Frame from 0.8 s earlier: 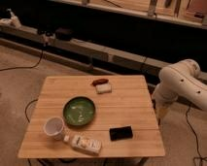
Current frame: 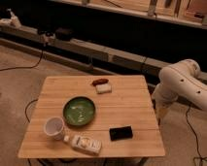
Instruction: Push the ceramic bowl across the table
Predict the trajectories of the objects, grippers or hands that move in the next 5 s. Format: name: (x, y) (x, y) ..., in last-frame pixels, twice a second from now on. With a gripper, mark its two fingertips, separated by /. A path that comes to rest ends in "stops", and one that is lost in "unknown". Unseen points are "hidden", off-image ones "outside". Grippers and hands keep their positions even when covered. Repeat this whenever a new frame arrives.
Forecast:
robot's right gripper: (158, 119)/(153, 99) (158, 119)/(153, 99) (158, 119)/(153, 99) (156, 116)/(150, 97) (134, 103)/(129, 85) (114, 100)/(109, 87) (112, 99)/(108, 87) (105, 100)/(100, 88) (95, 106)/(90, 95) (89, 106)/(84, 96) (88, 108)/(84, 97)

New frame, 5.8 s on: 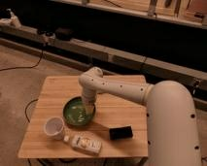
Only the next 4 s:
green ceramic bowl: (79, 111) (84, 112) (94, 110) (104, 109) (112, 110) (121, 112) (128, 113) (131, 113) (132, 112)
robot's right gripper: (89, 116)/(85, 107) (97, 118)/(94, 108) (107, 114)/(104, 104) (118, 113)/(115, 103) (126, 117)/(124, 107) (135, 119)/(133, 109) (144, 123)/(143, 112) (146, 124)/(145, 113) (146, 127)/(144, 109)

